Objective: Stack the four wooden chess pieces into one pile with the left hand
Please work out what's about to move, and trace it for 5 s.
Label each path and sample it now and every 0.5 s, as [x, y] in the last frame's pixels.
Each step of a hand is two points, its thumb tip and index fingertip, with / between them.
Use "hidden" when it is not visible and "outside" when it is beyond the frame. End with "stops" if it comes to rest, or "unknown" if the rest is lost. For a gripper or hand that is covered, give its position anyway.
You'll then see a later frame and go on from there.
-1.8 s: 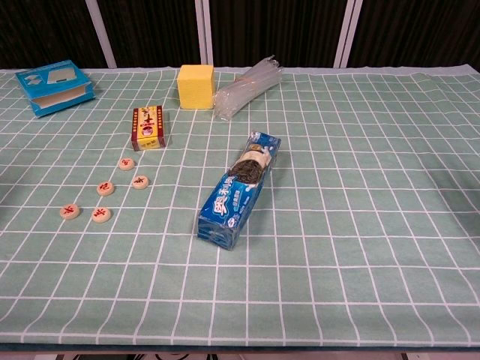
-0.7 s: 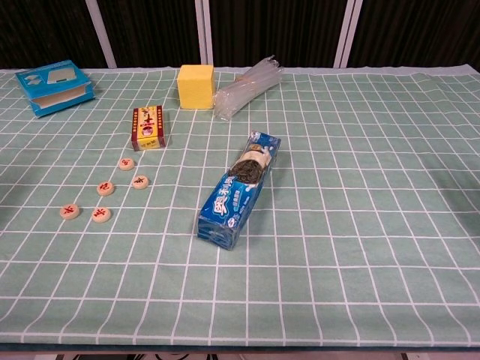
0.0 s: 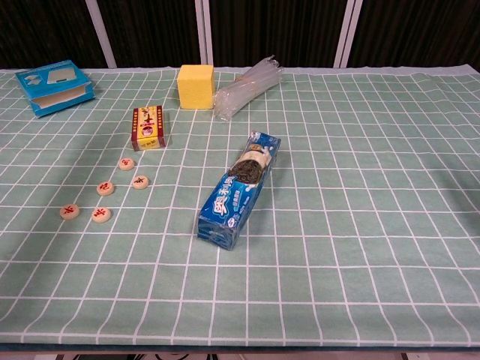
round wooden chess piece with black character: [140, 182] [140, 182] [140, 182] [140, 182] [141, 181] [141, 180] [140, 179] [117, 172] [103, 172] [104, 180] [107, 182]
silver robot hand with black fingers: outside [84, 157]/[108, 116] [109, 175]/[127, 143] [128, 187]/[142, 162] [136, 189]/[147, 170] [137, 187]/[146, 171] [136, 187]/[145, 172] [112, 180]/[122, 164] [97, 180]/[107, 163] [97, 188]/[108, 172] [101, 189]/[112, 174]

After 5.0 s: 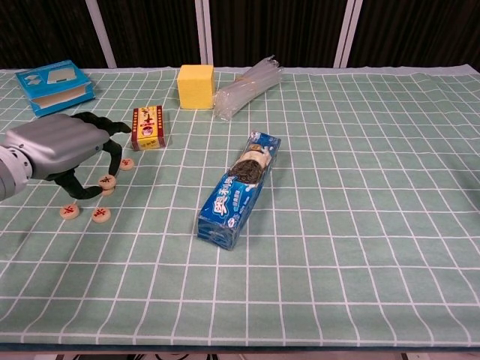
silver robot hand with black fingers: [101, 189]/[112, 174] [101, 193]/[113, 177] [105, 189]/[119, 171] [108, 189]/[123, 171] [110, 194]/[124, 177] [109, 196]/[121, 181] [105, 197]/[118, 182] [102, 193]/[115, 177] [100, 181]/[114, 162] [104, 161]/[119, 135] [115, 167]/[128, 143]

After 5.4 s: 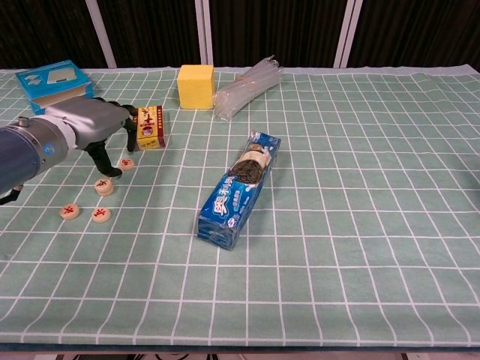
round wooden chess piece with red character: [126, 164] [126, 164] [126, 164] [125, 164] [125, 163] [120, 154] [104, 150] [101, 172] [103, 177] stops
silver robot hand with black fingers: [120, 173]/[131, 150] [120, 169]/[128, 155] [123, 170]/[131, 156] [122, 171]/[129, 157] [122, 171]/[130, 156] [117, 161]/[125, 146] [99, 157]/[109, 142] [96, 178]/[106, 164] [97, 184]/[108, 169] stops

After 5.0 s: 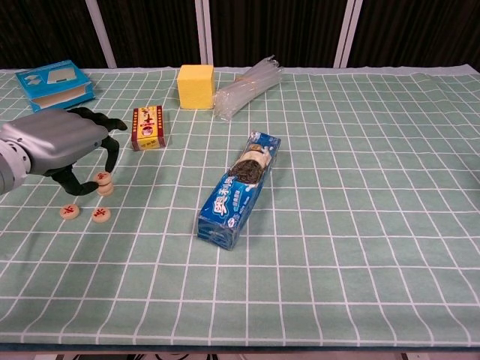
silver robot hand with black fingers: [97, 184]/[108, 170] [97, 187]/[109, 173] [97, 187]/[110, 172] [85, 182]/[101, 163] [49, 184]/[69, 154] [33, 214]/[54, 184] [53, 222]/[71, 198] [59, 220]/[74, 200] [64, 220]/[78, 202] stops

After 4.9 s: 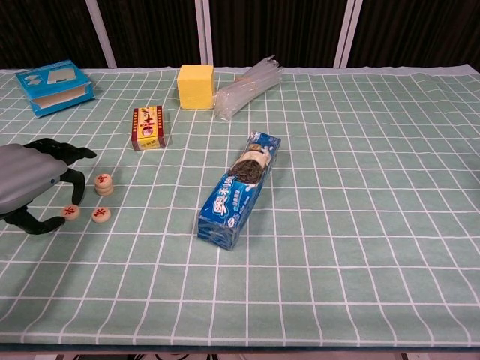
round wooden chess piece with red character: [71, 212] [71, 213] [71, 211] [75, 174] [93, 162] [101, 172] [101, 174] stops
silver robot hand with black fingers: [64, 220]/[76, 203] [64, 222]/[77, 205] [64, 219]/[77, 202] [69, 183]/[80, 166] [87, 171]/[98, 154] [96, 179]/[106, 163] [95, 181]/[106, 165] [94, 181]/[105, 166] [94, 182]/[105, 167] [95, 184]/[107, 168] [95, 177]/[113, 153]

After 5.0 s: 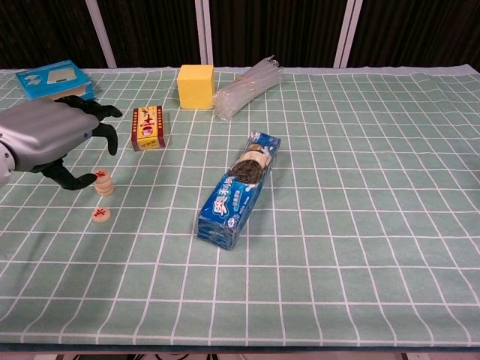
silver robot hand with black fingers: [95, 177]/[113, 153] [79, 192]/[102, 158] [92, 205]/[117, 175] [98, 215]/[126, 185] [90, 218]/[118, 188] [88, 221]/[114, 193] [91, 220]/[113, 196] [95, 221]/[114, 199] [95, 222]/[113, 201] [95, 223]/[112, 205] [95, 223]/[109, 207]

